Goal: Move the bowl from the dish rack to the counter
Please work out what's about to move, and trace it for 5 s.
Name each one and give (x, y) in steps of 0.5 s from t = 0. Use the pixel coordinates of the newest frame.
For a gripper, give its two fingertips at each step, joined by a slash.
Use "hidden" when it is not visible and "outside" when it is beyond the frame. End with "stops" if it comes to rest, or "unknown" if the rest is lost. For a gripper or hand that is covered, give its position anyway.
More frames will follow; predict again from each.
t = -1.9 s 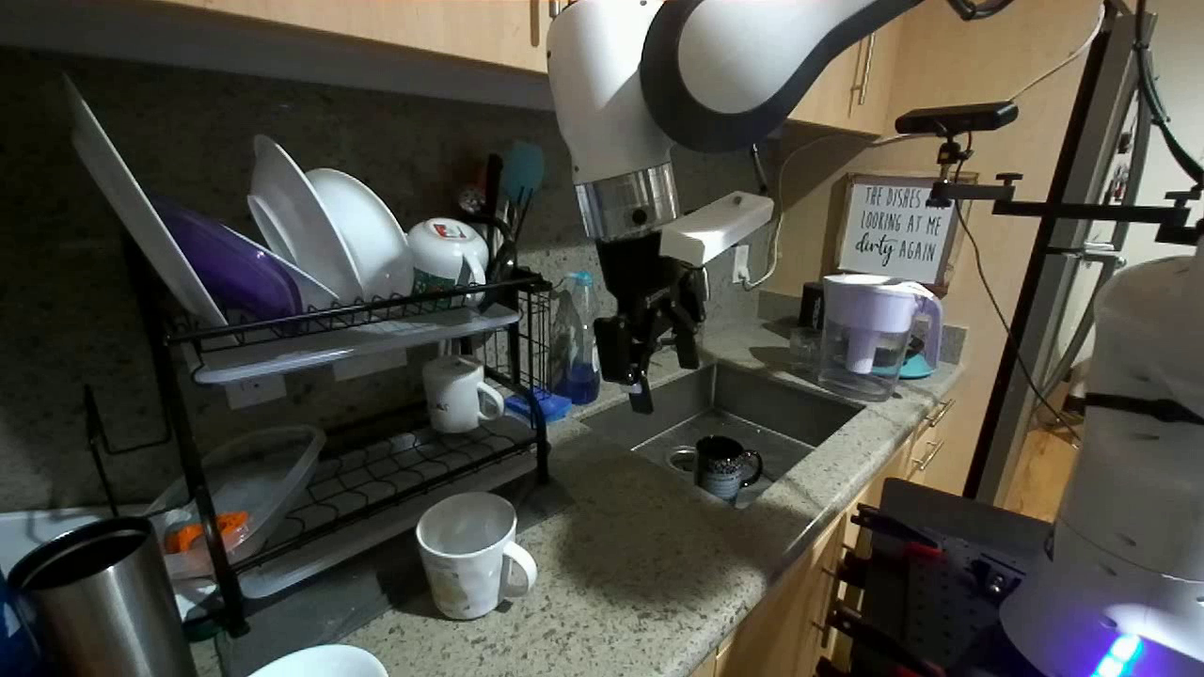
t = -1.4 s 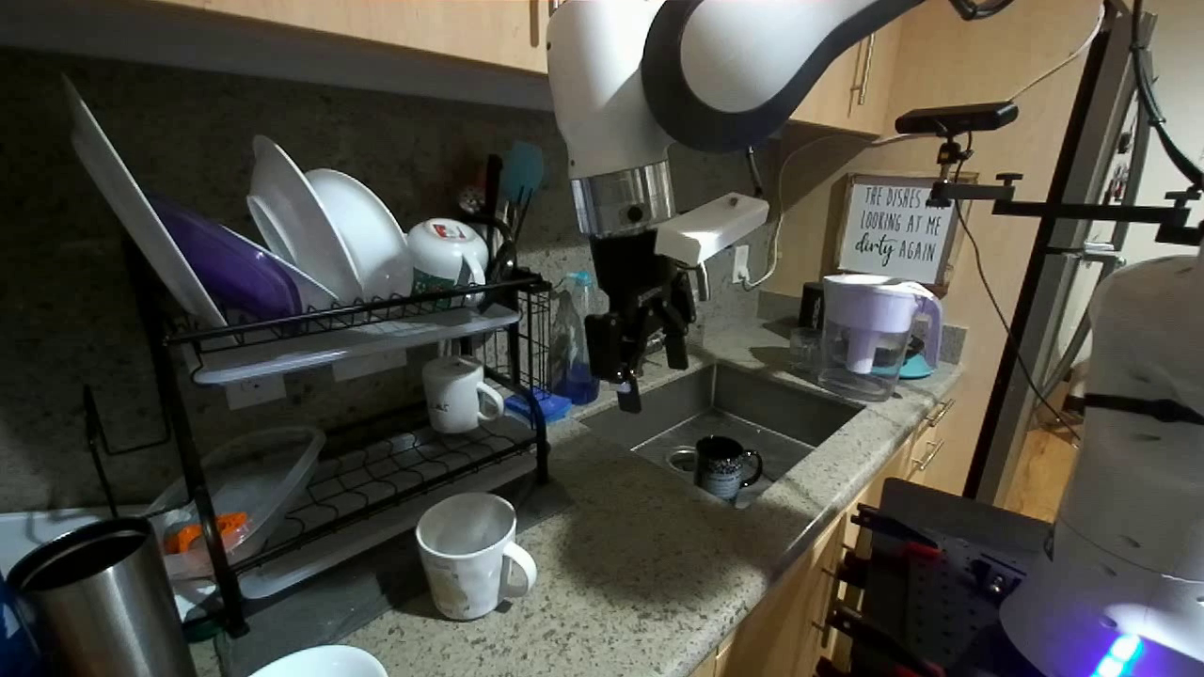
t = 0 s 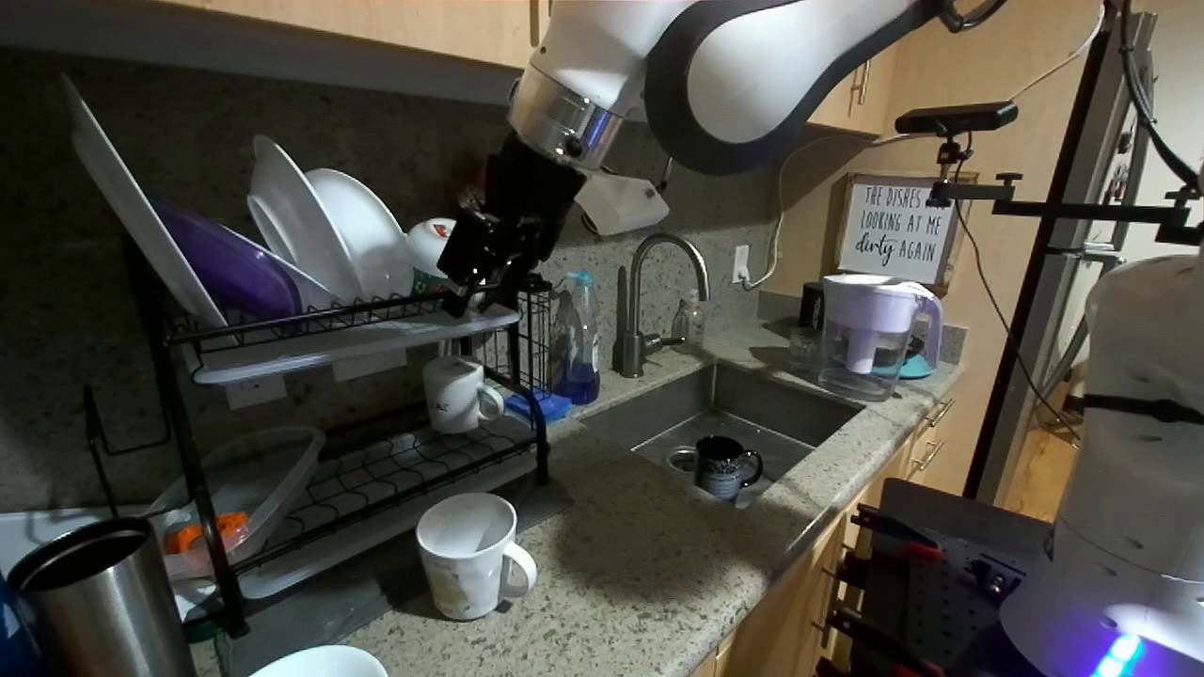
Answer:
gripper: (504, 290)/(453, 309) (500, 287)/(449, 305) (455, 236)/(406, 247) (413, 219)/(360, 225) (422, 192)/(369, 192) (413, 198)/(357, 193) (400, 212)/(362, 207) (385, 214)/(371, 213) (394, 220)/(362, 216) (392, 222)/(364, 221) (403, 220)/(376, 228)

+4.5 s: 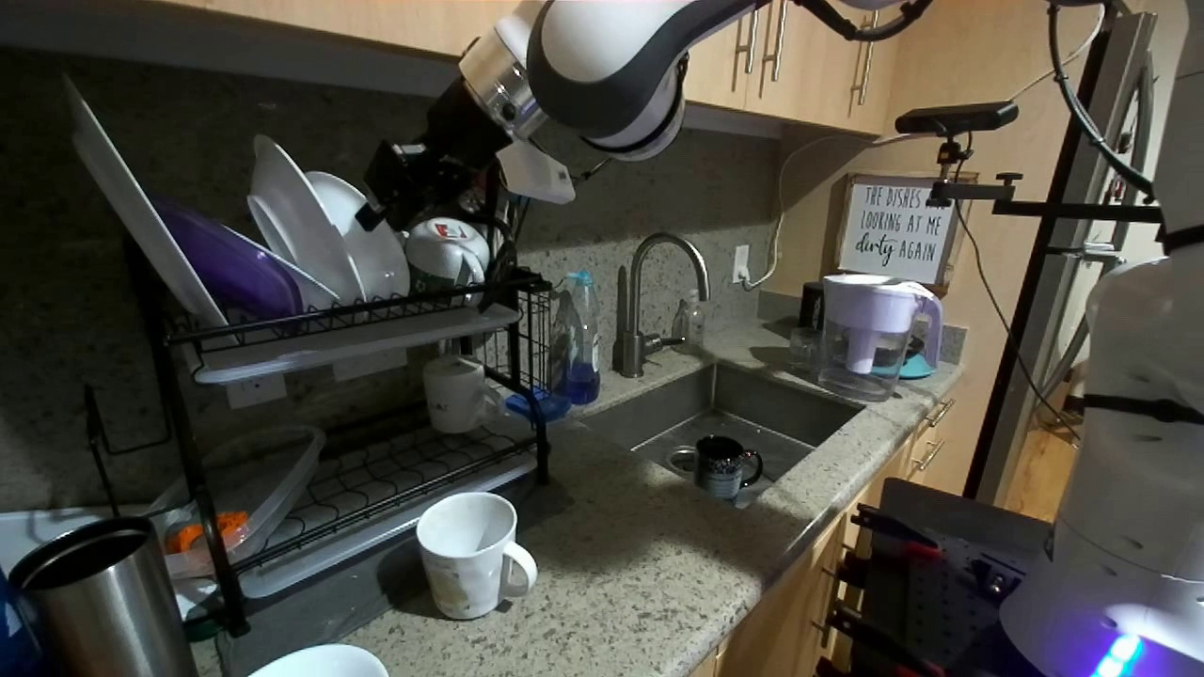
small white bowl: (354, 241) (354, 241) (353, 241) (352, 240) (352, 234) (352, 226) (352, 226) (354, 227) (356, 223) (361, 213) (370, 212)
gripper: (392, 222)/(365, 221) (403, 221)/(376, 228) (389, 239)/(375, 244) (388, 244)/(384, 246) (387, 230)/(384, 232) (385, 218)/(382, 219) (384, 216)/(380, 217) (385, 217)/(381, 217) (386, 208)/(383, 209) (388, 187)/(384, 187) (399, 192)/(395, 192)

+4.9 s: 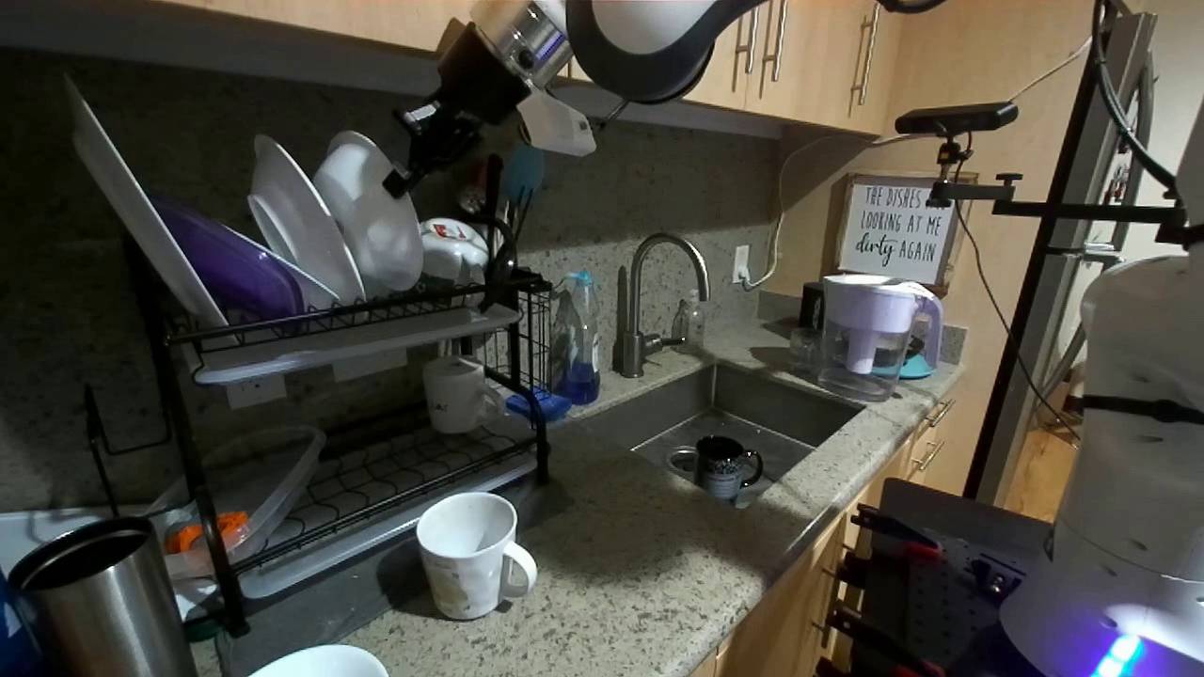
small white bowl: (369, 213) (375, 212) (381, 211) (386, 211) (391, 211) (395, 212) (402, 213) (411, 213) (427, 216) (443, 224) (457, 237)
gripper: (395, 187)/(392, 187) (403, 190)/(399, 190) (410, 183)/(406, 183) (413, 183)/(410, 184) (419, 188)/(416, 189) (426, 192)/(422, 192) (434, 194)/(431, 195) (443, 194)/(440, 195) (460, 197)/(457, 198) (476, 205)/(474, 206) (492, 221)/(489, 222)

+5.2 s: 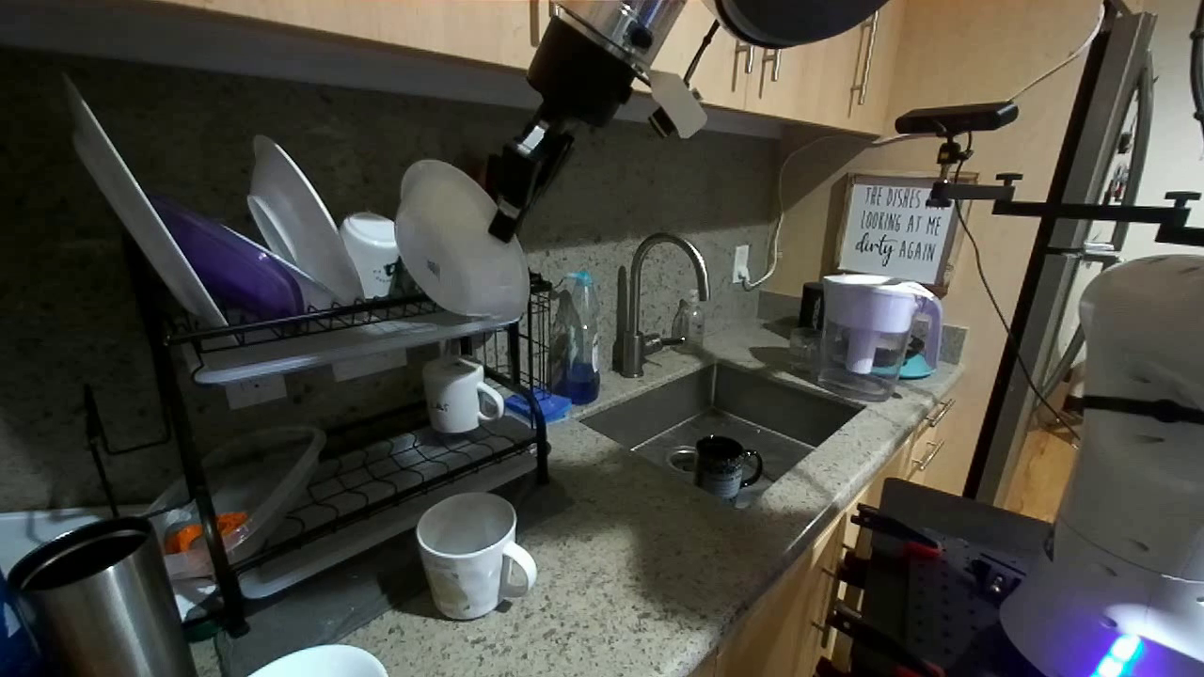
small white bowl: (463, 243) (503, 320) (527, 361) (550, 400) (568, 428) (580, 446) (587, 458) (594, 471) (601, 484) (603, 492) (604, 495)
gripper: (499, 232)/(497, 234) (535, 301)/(533, 303) (552, 331)/(550, 333) (570, 378)/(568, 381) (582, 408)/(580, 411) (589, 425)/(587, 428) (590, 440)/(588, 443) (593, 448)/(590, 451) (596, 463)/(593, 466) (596, 471)/(594, 474) (595, 475)/(593, 478)

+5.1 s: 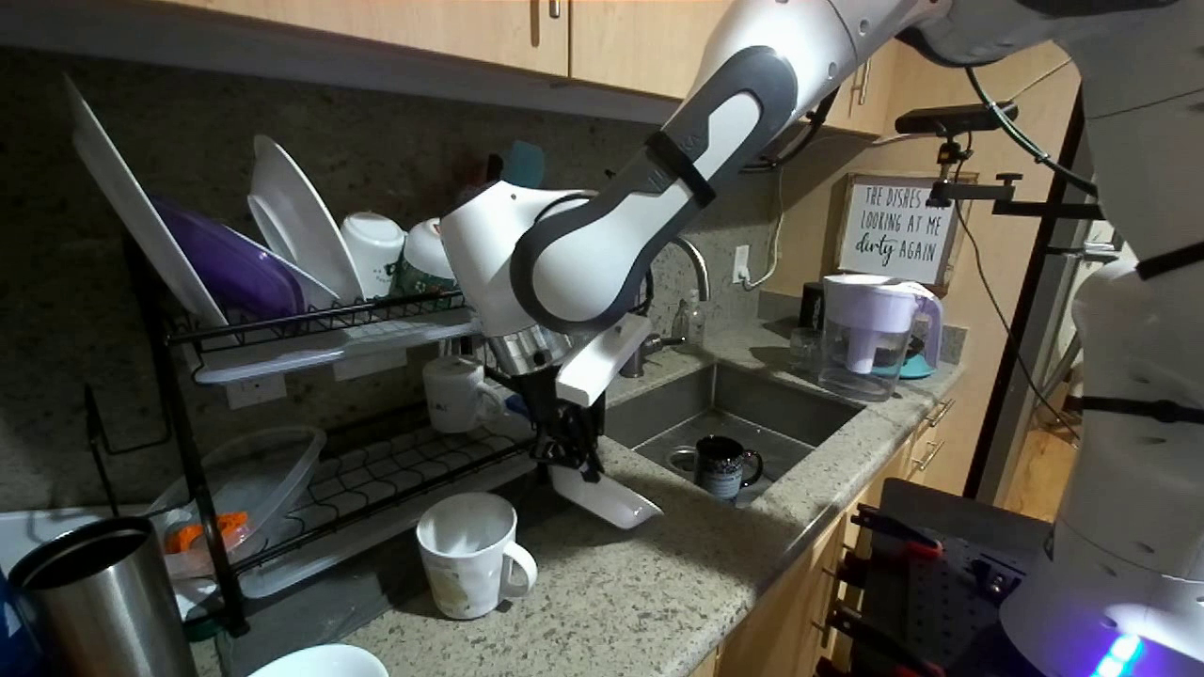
small white bowl: (604, 495) (602, 493) (602, 489) (605, 486) (610, 483) (611, 483) (612, 481) (616, 480) (623, 476) (632, 472) (636, 472)

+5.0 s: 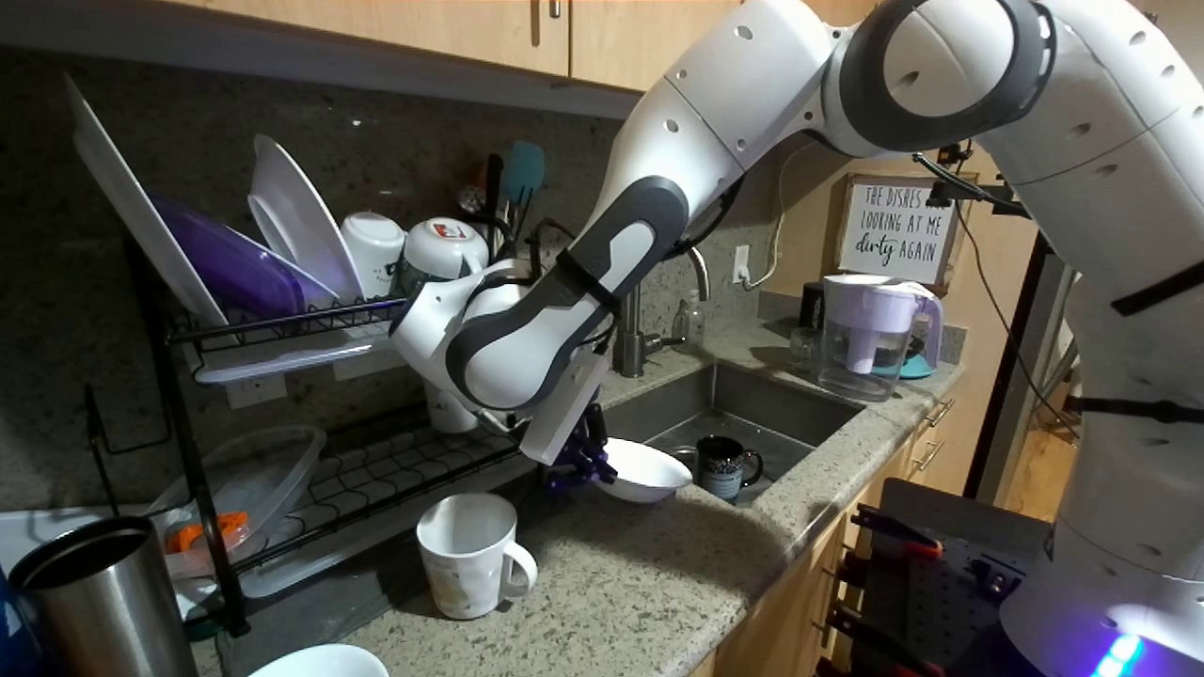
gripper: (611, 476)/(609, 479) (610, 477)/(608, 481) (609, 478)/(607, 482) (609, 478)/(607, 482) (609, 486)/(607, 491) (607, 485)/(605, 490) (606, 486)/(602, 494) (602, 488)/(597, 499) (589, 485)/(580, 502) (568, 476)/(546, 511) (553, 433)/(523, 469)

